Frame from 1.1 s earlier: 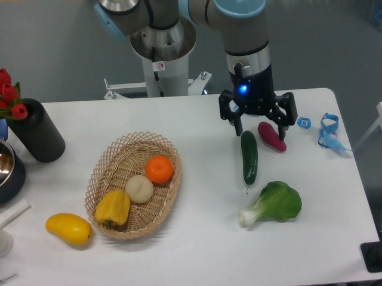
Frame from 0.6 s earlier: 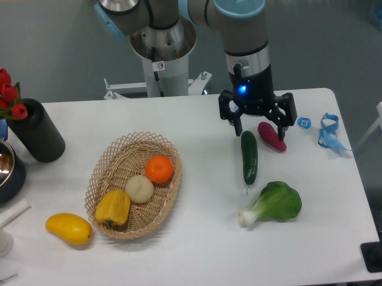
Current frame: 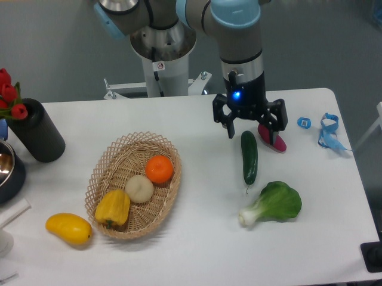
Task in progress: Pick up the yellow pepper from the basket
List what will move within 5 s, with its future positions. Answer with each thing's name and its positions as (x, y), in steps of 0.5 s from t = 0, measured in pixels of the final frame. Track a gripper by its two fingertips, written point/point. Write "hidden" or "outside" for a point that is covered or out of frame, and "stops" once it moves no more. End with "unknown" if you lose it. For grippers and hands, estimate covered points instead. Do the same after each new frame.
gripper: (275, 138)/(238, 134) (239, 153)/(201, 150) (193, 175)/(156, 168) (152, 196)/(119, 184) (141, 204)/(110, 191) (143, 209)/(112, 196) (144, 209)/(114, 197) (141, 209)/(111, 197) (142, 210)/(112, 198) (141, 211)/(111, 199) (135, 210)/(116, 203)

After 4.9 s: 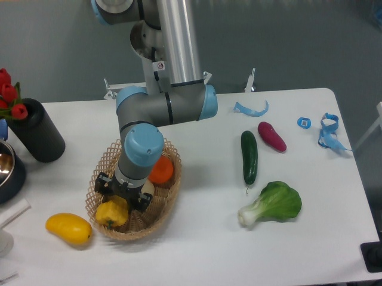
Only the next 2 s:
yellow bell pepper: (112, 210) (112, 210) (141, 203) (180, 195) (218, 187)
gripper: (136, 211)/(115, 202) (134, 210)/(117, 203) (135, 211)/(118, 204) (166, 214)/(147, 209) (235, 188)/(214, 184)

